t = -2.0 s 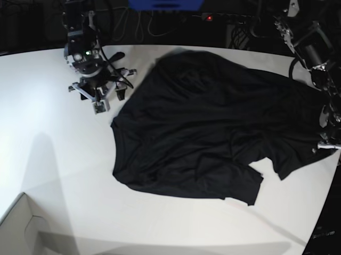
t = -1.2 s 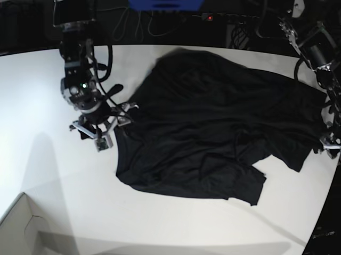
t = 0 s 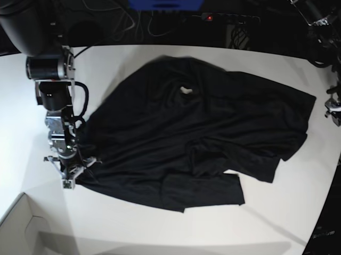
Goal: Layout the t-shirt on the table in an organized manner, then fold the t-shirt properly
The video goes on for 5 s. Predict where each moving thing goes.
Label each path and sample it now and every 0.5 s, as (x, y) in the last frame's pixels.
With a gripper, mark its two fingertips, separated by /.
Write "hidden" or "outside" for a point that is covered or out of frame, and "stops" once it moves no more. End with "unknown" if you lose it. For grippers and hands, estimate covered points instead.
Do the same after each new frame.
black t-shirt: (192, 134) (182, 135) stops
robot's left gripper: outside/(337, 125) (319, 113)/(308, 121) (303, 111)/(292, 118) (300, 115)/(289, 123) (299, 119)/(289, 127) (298, 124)/(297, 124) (311, 122)/(310, 123) (307, 101)/(295, 110) (311, 100)/(294, 115) (297, 115)/(291, 119) (293, 116)/(292, 117)
robot's right gripper: (79, 173)/(78, 173) (62, 176)/(61, 176) (103, 133)/(102, 134) (110, 99)/(109, 99) (108, 90)/(108, 91) (108, 89)/(108, 89) (109, 90)/(108, 90) (109, 89)/(108, 89) (109, 83)/(109, 84) (134, 74)/(130, 76) (145, 70)/(128, 80)

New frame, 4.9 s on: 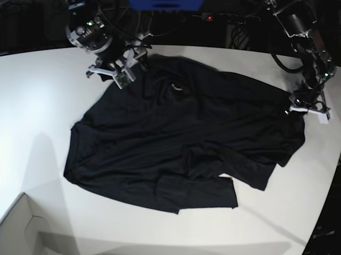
black t-shirt: (182, 134) (182, 134) (183, 134) (192, 126) (197, 137) (209, 156) (210, 186) (189, 217) (173, 213) (167, 211) (164, 214)
robot's left gripper: (294, 116)/(292, 117) (294, 115)/(293, 116) (296, 111)/(295, 112) (314, 111)/(313, 111) (333, 121)/(332, 121) outside outside outside outside stops
robot's right gripper: (145, 69)/(128, 79) (145, 73)/(129, 82) (141, 80)/(140, 81) (139, 81)/(137, 82) (141, 91)/(140, 92) (114, 153)/(112, 153) (99, 252)/(97, 252) outside outside outside outside

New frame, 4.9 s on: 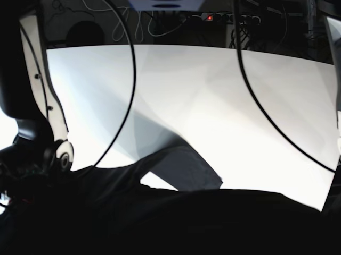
black t-shirt: (163, 215) (168, 210) (177, 206) (187, 201) (196, 197) (200, 195) (197, 189) (192, 185) (189, 183) stops
robot's left gripper: outside outside outside outside outside (323, 243)/(322, 243) (328, 243)/(322, 246) (329, 223)/(317, 231) (334, 183)/(322, 191) (330, 145)/(319, 152) (320, 124)/(309, 130)
robot's right gripper: outside outside outside outside outside outside outside outside (109, 191)/(93, 196) (120, 114)/(105, 119) (152, 96)/(151, 97)

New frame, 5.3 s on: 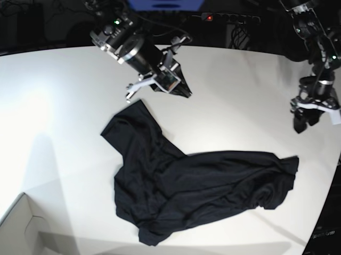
black t-shirt: (189, 181) (189, 181) (189, 180) (197, 175) (204, 169) (203, 166) (203, 165) (202, 164) stops
robot's left gripper: (308, 126)/(296, 131) (270, 130)/(257, 133) (270, 129)/(257, 132) (270, 119)/(258, 122) (265, 114)/(252, 117) (238, 124)/(225, 124) (226, 128)/(213, 130) (221, 131)/(221, 131) (279, 119)/(278, 119) (256, 121)/(250, 122) (242, 128)/(218, 134)
robot's right gripper: (184, 95)/(183, 95) (146, 106)/(128, 117) (155, 104)/(139, 114) (176, 102)/(175, 102) (208, 109)/(207, 110) (189, 99)/(188, 100) (179, 99)/(179, 99) (171, 101)/(170, 102) (165, 104)/(164, 104) (166, 91)/(164, 93) (154, 83)/(141, 95)

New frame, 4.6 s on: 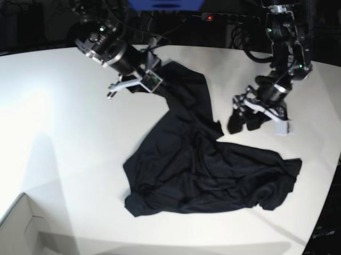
black t-shirt: (201, 162) (201, 162) (201, 162) (202, 162) (207, 161) (212, 160) (215, 158) stops
robot's left gripper: (247, 129)/(231, 131) (236, 128)/(213, 134) (222, 134)/(198, 135) (222, 124)/(221, 124) (276, 115)/(276, 115) (332, 93)/(331, 93) (331, 94)/(325, 100) (335, 110)/(326, 117) (318, 131)/(311, 139) (310, 124)/(303, 132) (322, 116)/(315, 124)
robot's right gripper: (163, 84)/(156, 92) (151, 84)/(138, 96) (148, 85)/(135, 97) (143, 87)/(130, 98) (143, 94)/(130, 106) (156, 116)/(142, 127) (156, 146)/(142, 157) (140, 159)/(126, 164) (121, 138)/(107, 144) (124, 149)/(110, 156) (132, 168)/(118, 174)

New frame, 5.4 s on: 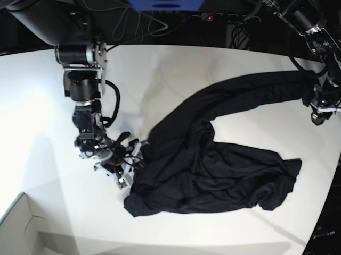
black t-shirt: (216, 158) (212, 160) (204, 151) (196, 144) (188, 137) (189, 130) (189, 118) (187, 111) (184, 110) stops
robot's left gripper: (323, 116)/(316, 124) (323, 118)/(316, 126) (299, 143)/(291, 150) (272, 150)/(263, 156) (256, 155)/(254, 156) (288, 140)/(288, 140) (295, 116)/(295, 116) (298, 103)/(291, 107) (307, 123)/(299, 128) (288, 142)/(280, 147) (284, 142)/(276, 147)
robot's right gripper: (142, 163)/(128, 169) (127, 163)/(126, 164) (104, 133)/(103, 134) (78, 115)/(77, 116) (79, 115)/(78, 115) (72, 119)/(71, 119) (62, 111)/(61, 112) (64, 98)/(63, 98) (61, 102)/(51, 106) (57, 106)/(40, 112) (57, 105)/(41, 111)

